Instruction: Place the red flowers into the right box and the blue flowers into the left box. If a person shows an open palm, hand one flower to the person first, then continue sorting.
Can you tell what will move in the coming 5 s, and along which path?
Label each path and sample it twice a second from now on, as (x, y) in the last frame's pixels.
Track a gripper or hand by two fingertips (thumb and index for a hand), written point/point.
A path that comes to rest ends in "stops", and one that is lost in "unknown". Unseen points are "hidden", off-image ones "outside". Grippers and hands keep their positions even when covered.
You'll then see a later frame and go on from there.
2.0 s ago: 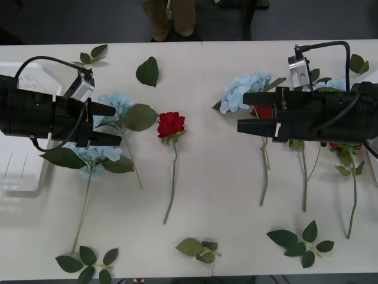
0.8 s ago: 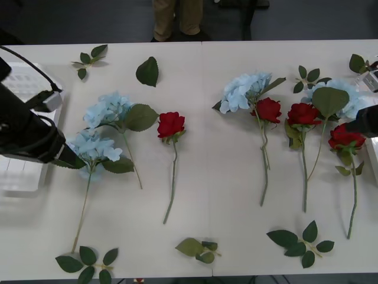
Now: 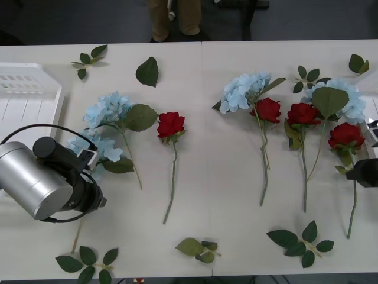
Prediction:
long-stemmed blue hydrangea: (90, 170) (93, 170) (93, 170) (93, 170) (69, 150) (31, 114) (8, 89) (6, 98) (11, 109) stops
blue hydrangea: (333, 112) (333, 112) (332, 112) (322, 105) (318, 103) stops
red rose: (349, 162) (349, 162) (342, 159) hidden hidden hidden hidden hidden hidden hidden hidden
robot's left gripper: (102, 202)/(70, 192) (100, 198)/(69, 190) (96, 196)/(71, 190) (87, 193)/(87, 193) (82, 193)/(82, 192) (25, 138)/(25, 138) outside outside outside (58, 136)/(22, 149) (138, 147)/(104, 154)
robot's right gripper: (351, 176)/(374, 173) (334, 166)/(354, 164) (344, 163)/(344, 163) (369, 115)/(370, 115) outside outside outside (362, 116)/outside (323, 108)/(351, 112) (300, 109)/(327, 112) (306, 110)/(315, 111)

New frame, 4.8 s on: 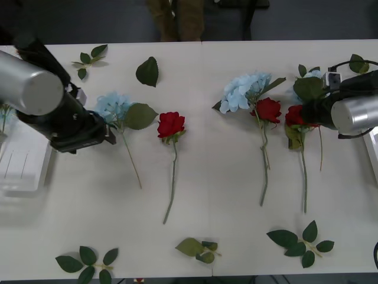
blue hydrangea: (120, 125) (120, 125) (120, 125) (121, 125) (116, 121) (72, 100) (39, 86) (20, 84) (9, 82) stops
blue hydrangea: (319, 106) (314, 104) (327, 89) (334, 83) (317, 109) (316, 109) (315, 110) (313, 112) stops
red rose: (301, 140) (302, 137) (320, 130) (330, 133) (316, 162) stops
human hand: outside outside outside (166, 28)/(195, 47) (171, 97)/(200, 118) (173, 104)/(202, 123) (174, 108)/(203, 127) stops
robot's left gripper: (114, 141)/(80, 150) (151, 153)/(120, 160) (148, 155)/(118, 160) (138, 153)/(128, 155) (133, 154)/(133, 154) (99, 152)/(99, 152) (4, 121)/(4, 121) outside stops
robot's right gripper: (303, 113)/(322, 114) (309, 111)/(309, 111) (315, 96)/(316, 96) (334, 88)/(339, 90) (332, 89)/(356, 96) (321, 111)/(347, 110) (325, 118)/(350, 117) (316, 128)/(339, 126) (315, 117)/(338, 118) (314, 115)/(338, 114) (314, 123)/(337, 121)

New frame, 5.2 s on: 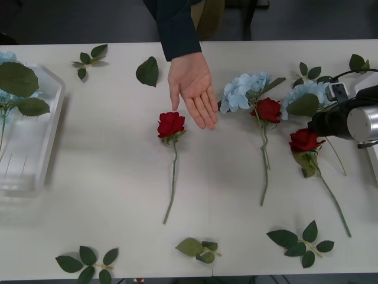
blue hydrangea: (9, 82) (9, 82) (9, 82) (9, 82) (9, 82) (9, 82) (9, 82) (8, 80) (7, 79) (4, 81) (3, 99)
blue hydrangea: (312, 111) (312, 111) (317, 106) (327, 38) (302, 21) (233, 6) (218, 6) hidden hidden hidden hidden
human hand: (175, 110)/(203, 128) (174, 109)/(202, 128) (173, 109)/(201, 128) (171, 109)/(198, 128) (211, 90)/(202, 129) (236, 81)/(249, 106) (227, 74)/(239, 97) outside outside outside outside
robot's right gripper: (311, 125)/(334, 122) (315, 129)/(324, 128) (317, 121)/(317, 121) (321, 64)/(321, 64) (286, 54)/(286, 53) (218, 16)/(218, 16) (202, 22)/(218, 16) (209, 39)/(253, 23) (299, 109)/(332, 106) (318, 149)/(349, 145) (299, 162)/(327, 156)

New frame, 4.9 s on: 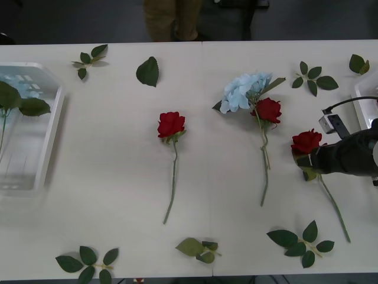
red rose: (315, 166) (315, 166) (316, 166) (351, 114) hidden hidden hidden hidden hidden hidden hidden
red rose: (172, 148) (172, 148) (172, 148) (172, 148) (172, 148) (172, 148) (172, 148) (172, 148) (169, 147) (90, 119) (13, 89)
robot's left gripper: outside outside outside (33, 140)/(3, 144) (110, 143)/(85, 144) (160, 150)/(136, 153) (182, 167)/(160, 167) (184, 167)/(165, 168) (173, 165)/(173, 165) (112, 148)/(111, 148) (6, 119)/(5, 119)
robot's right gripper: (300, 161)/(329, 155) (299, 163)/(326, 157) (308, 159)/(310, 158) (337, 116)/(338, 116) outside outside outside outside (334, 92)/(354, 96) (302, 134)/(321, 136) (257, 131)/(286, 134)

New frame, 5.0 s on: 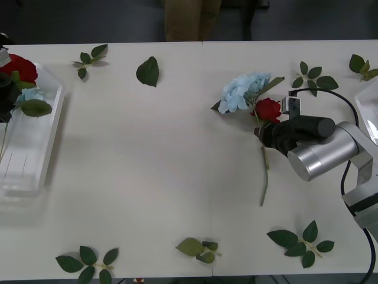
red rose: (13, 89) (118, 43) (196, 24) (227, 29) (231, 32) (232, 32) (233, 31) (233, 32) (239, 36) (246, 39) (258, 32)
robot's left gripper: (6, 119)/(5, 119) (117, 46)/(117, 46) (198, 54)/(198, 53) (231, 61)/(231, 60) (232, 61)/(232, 61) (232, 61)/(232, 61) (233, 61)/(233, 61) (234, 61)/(234, 61) (239, 68)/(239, 68) (242, 72)/(237, 62) (249, 83)/(230, 51)
robot's right gripper: (257, 131)/(286, 134) (255, 123)/(285, 126) (251, 126)/(281, 129) (267, 115)/(297, 121) (254, 118)/(284, 125) (251, 103)/(274, 100) (244, 110)/(262, 90) (202, 107)/(223, 95) (199, 94)/(205, 91) (201, 93)/(201, 93) (220, 83)/(220, 83)

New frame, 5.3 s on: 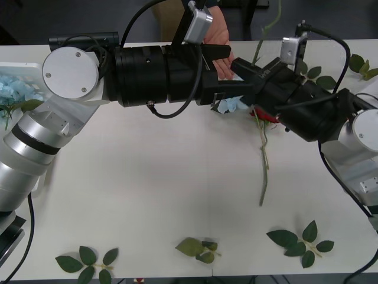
red rose: (267, 27) (252, 1) hidden hidden hidden hidden hidden (175, 1) hidden hidden hidden
human hand: (203, 57)/(223, 79) (210, 7)/(211, 33) outside outside outside outside outside outside outside outside outside
robot's left gripper: (250, 83)/(231, 51) (250, 82)/(231, 51) (251, 82)/(232, 50) (251, 81)/(232, 50) (251, 81)/(233, 50) (251, 81)/(232, 50) (244, 85)/(226, 55) (155, 153)/(152, 117) (117, 160)/(112, 127) (119, 159)/(113, 125) (120, 158)/(113, 125)
robot's right gripper: (233, 62)/(233, 61) (232, 15)/(233, 15) outside outside outside (241, 15)/(263, 12) (299, 109)/(319, 105) (274, 138)/(297, 140) (261, 133)/(286, 134) (265, 132)/(291, 132) (260, 128)/(286, 129)

